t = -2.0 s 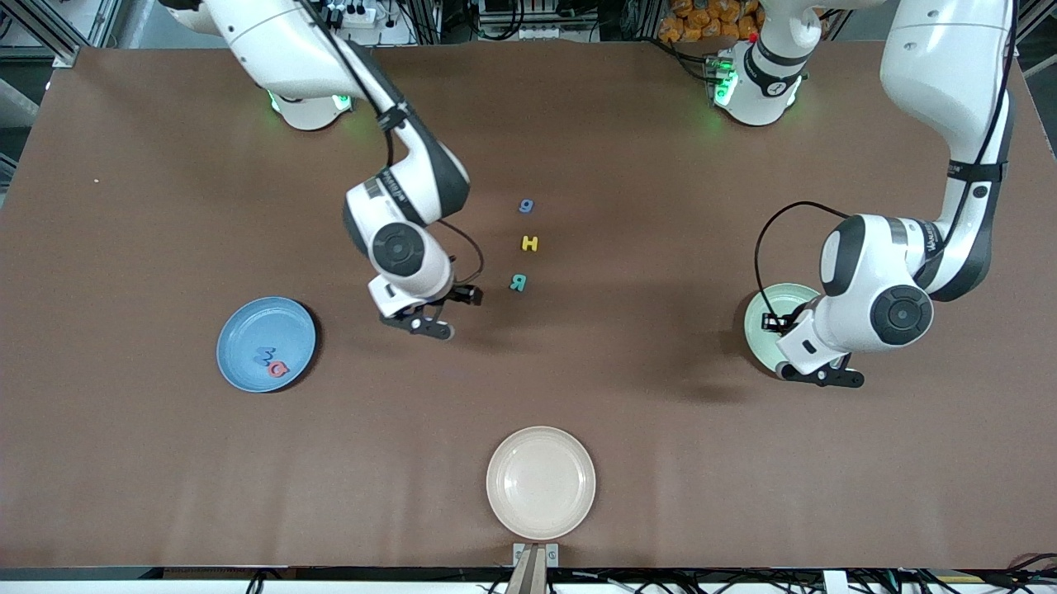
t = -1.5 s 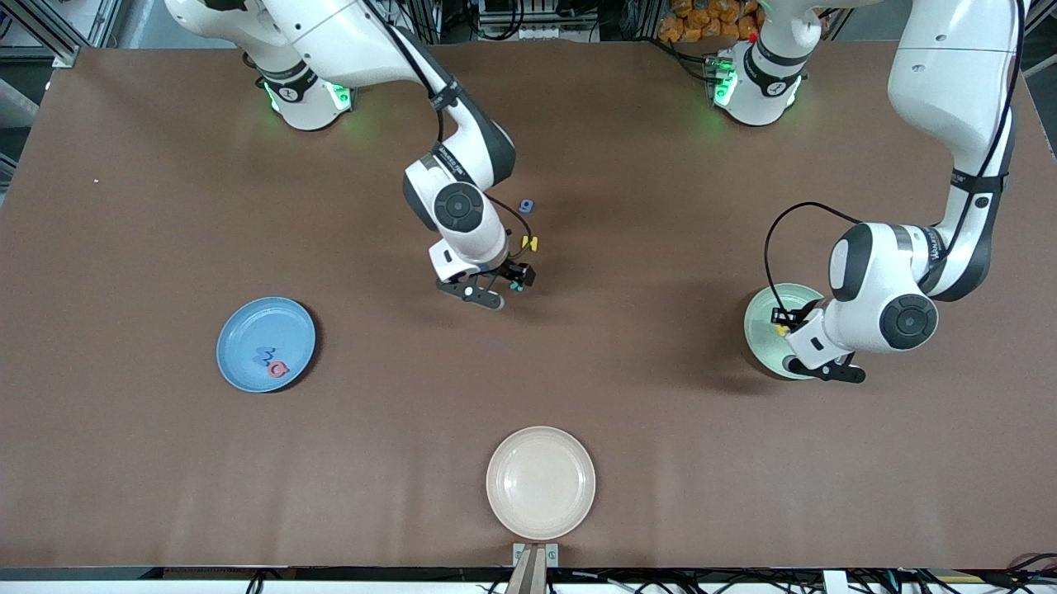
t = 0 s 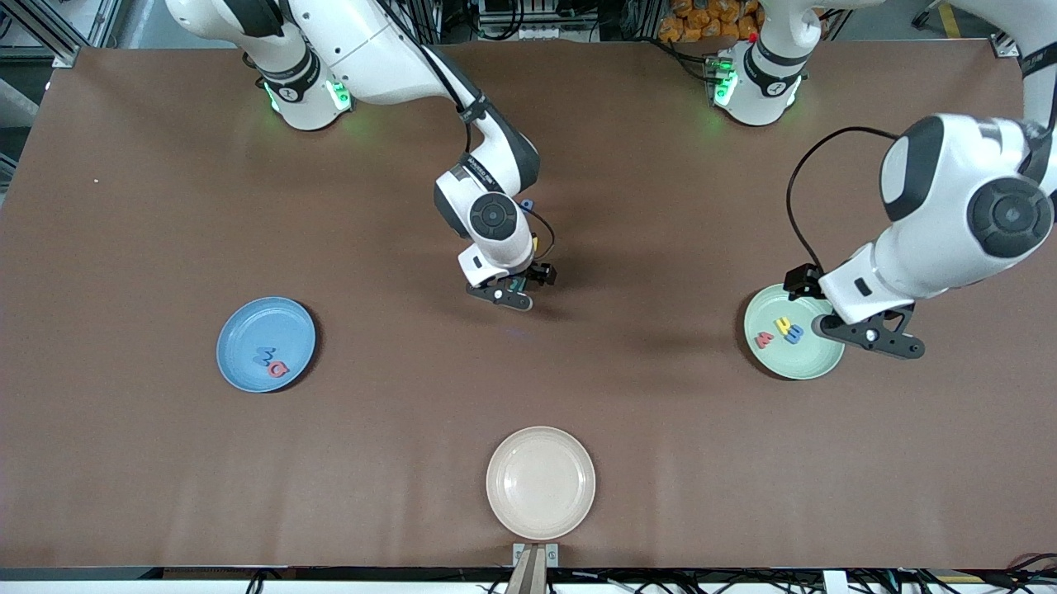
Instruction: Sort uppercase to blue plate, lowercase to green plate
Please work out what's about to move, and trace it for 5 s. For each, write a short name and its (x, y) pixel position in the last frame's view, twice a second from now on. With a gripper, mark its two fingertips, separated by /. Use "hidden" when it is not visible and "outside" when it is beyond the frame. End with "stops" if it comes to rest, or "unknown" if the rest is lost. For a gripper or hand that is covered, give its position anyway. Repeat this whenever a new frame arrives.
teal letter R: (519, 282) hidden hidden hidden hidden (421, 350) (345, 358) (288, 358) (292, 349) stops
robot's left gripper: (793, 297)/(849, 312) (801, 283)/(865, 302) (800, 283)/(865, 302) (798, 281)/(863, 301) (754, 255)/(818, 273) (641, 198)/(700, 208) (561, 169)/(614, 172) (527, 163)/(574, 168) (521, 173)/(562, 185) (516, 176)/(554, 191) (511, 179)/(548, 194)
robot's right gripper: (502, 270)/(540, 281) (500, 271)/(538, 282) (502, 273)/(538, 283) (516, 281)/(529, 284) (497, 298)/(510, 302) (417, 343)/(431, 345) (338, 352)/(353, 352) (280, 349)/(294, 347) (266, 338)/(290, 334) (257, 340)/(299, 332) (257, 340)/(299, 332)

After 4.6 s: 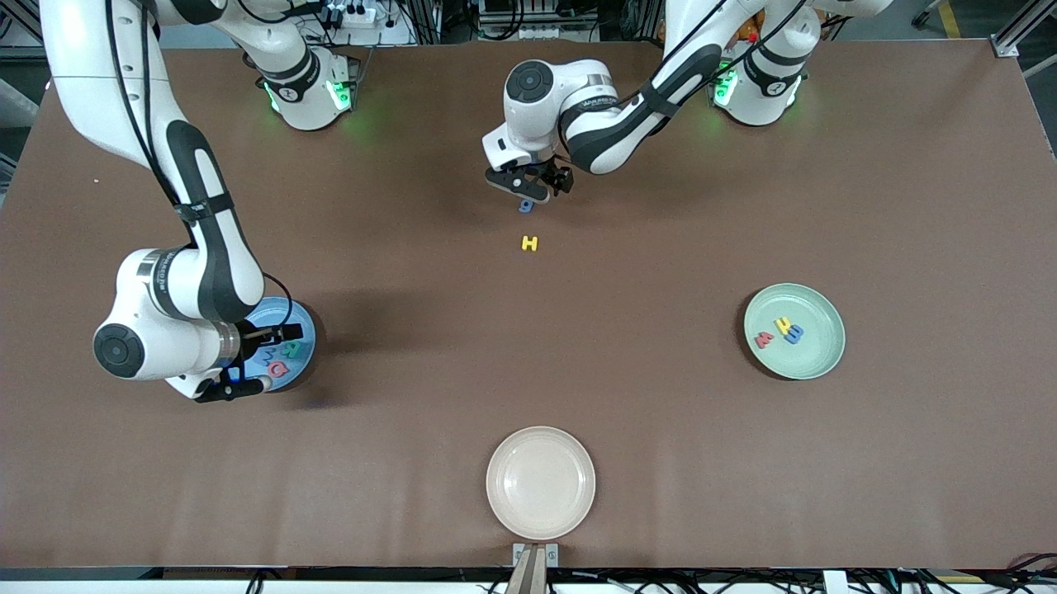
blue letter g: (525, 206) hidden hidden hidden hidden hidden hidden hidden (583, 267) hidden hidden
robot's left gripper: (516, 177)/(554, 191) (511, 179)/(547, 195) (511, 187)/(545, 200) (513, 192)/(543, 205) (513, 192)/(541, 205) (513, 197)/(538, 208) (514, 200)/(534, 209) (519, 209)/(530, 213) (549, 246)/(562, 248) (638, 301)/(652, 303) (766, 334)/(781, 336)
robot's right gripper: (257, 340)/(299, 332) (257, 340)/(299, 332) (258, 340)/(299, 332) (258, 340)/(299, 332) (258, 340)/(299, 332) (258, 340)/(299, 332) (258, 340)/(299, 332) (258, 340)/(300, 332) (270, 339)/(312, 331) (318, 327)/(362, 324) (376, 307)/(421, 309)

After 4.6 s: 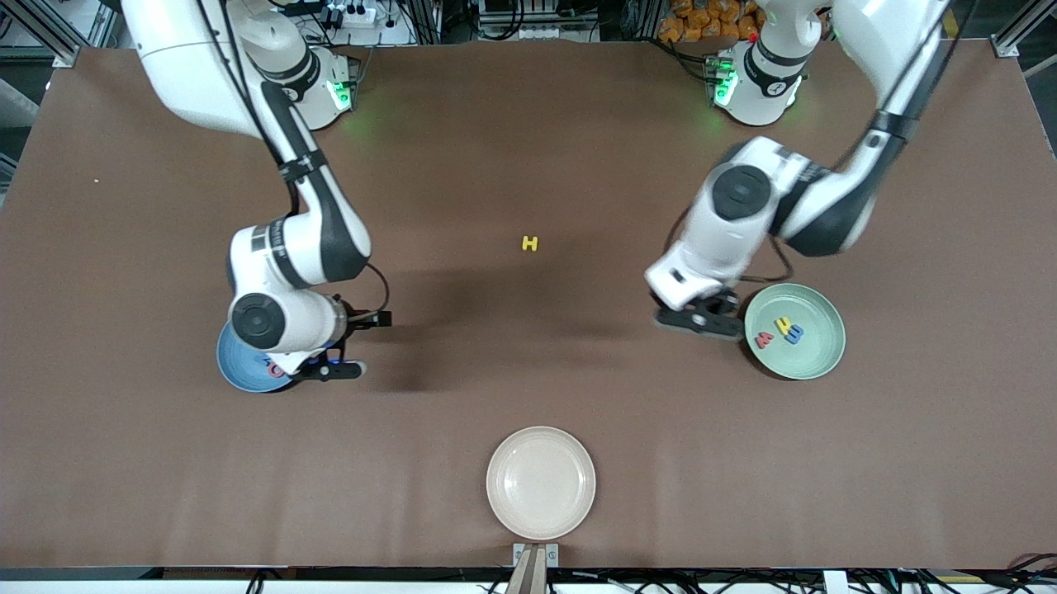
robot's left gripper: (674, 316)/(689, 319) (789, 331)/(804, 334) (802, 322)/(823, 326) (827, 307)/(884, 315) (874, 271)/(944, 277) (898, 240)/(973, 245) (894, 241)/(966, 246) (901, 248)/(973, 251) (897, 249)/(968, 250) stops
robot's right gripper: (338, 321)/(382, 319) (389, 305)/(434, 307) (427, 285)/(471, 289) (489, 256)/(532, 262) (504, 238)/(545, 244) (511, 235)/(550, 242) (511, 238)/(550, 245) (513, 236)/(551, 243) (512, 238)/(551, 245) (513, 239)/(551, 246) (522, 242)/(548, 247)

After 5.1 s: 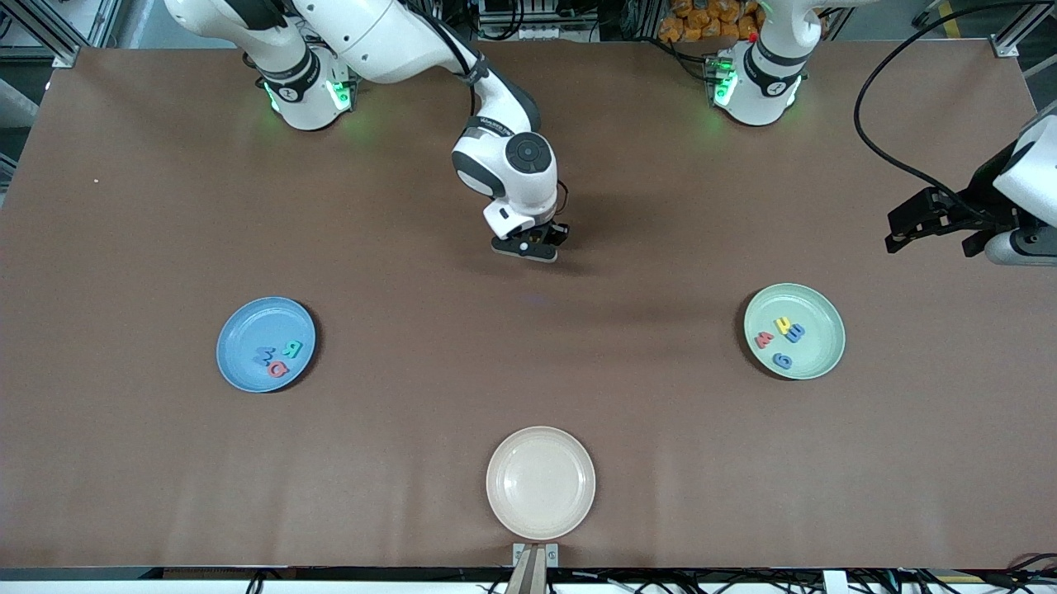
yellow letter H: hidden hidden hidden hidden (339, 345) (278, 341) (261, 336) stops
robot's left gripper: (891, 248)/(962, 250) (889, 247)/(959, 250) (886, 247)/(957, 250) (883, 246)/(954, 249) (873, 244)/(944, 247) (863, 242)/(933, 244) (862, 239)/(932, 242) (860, 237)/(930, 240) (860, 236)/(930, 238) (864, 234)/(935, 236) (872, 234)/(944, 235)
robot's right gripper: (525, 243)/(545, 247) (528, 247)/(542, 250) (495, 294)/(510, 295) (428, 326)/(444, 327) (325, 352)/(342, 350) (254, 352)/(271, 347) (250, 326)/(265, 322) (230, 329)/(269, 317) (218, 308)/(259, 292) (165, 300)/(215, 281) (59, 276)/(123, 256)

